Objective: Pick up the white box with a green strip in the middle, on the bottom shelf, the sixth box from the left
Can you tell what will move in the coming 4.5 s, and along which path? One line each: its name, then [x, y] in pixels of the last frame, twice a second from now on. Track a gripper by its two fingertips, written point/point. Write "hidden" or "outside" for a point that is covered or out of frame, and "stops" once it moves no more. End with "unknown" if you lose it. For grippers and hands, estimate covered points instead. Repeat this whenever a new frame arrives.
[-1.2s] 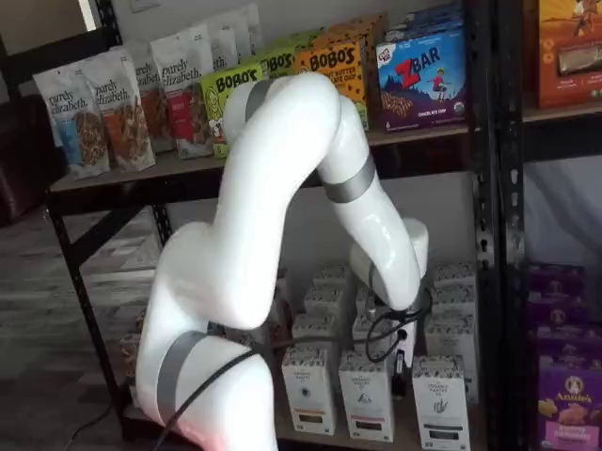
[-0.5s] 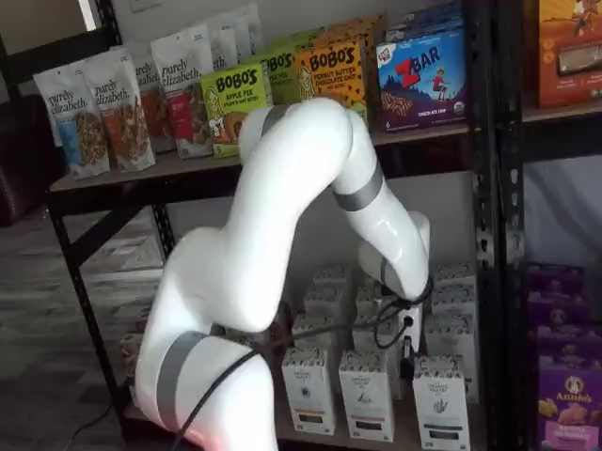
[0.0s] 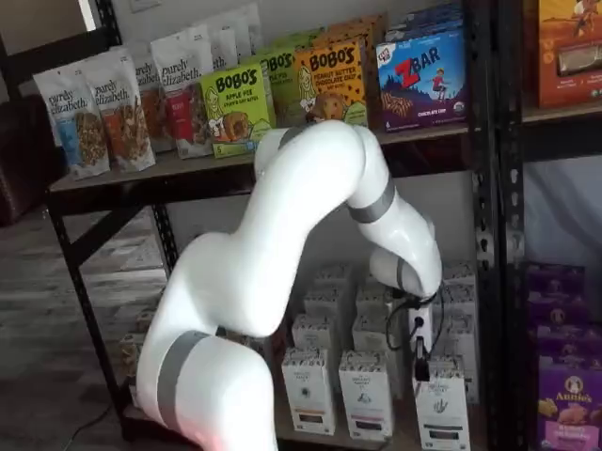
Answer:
white box with green strip: [441, 404] [441, 404] [441, 404] [441, 404] [441, 404] [441, 404] [441, 405] [437, 407] [419, 410] [401, 413]
gripper: [421, 374]/[422, 343] [426, 373]/[427, 344] [430, 379]/[430, 350] [430, 387]/[430, 357] [429, 391]/[430, 362] [429, 392]/[429, 367] [428, 390]/[428, 369] [427, 391]/[427, 372] [412, 404]/[414, 383] [390, 397]/[392, 376]

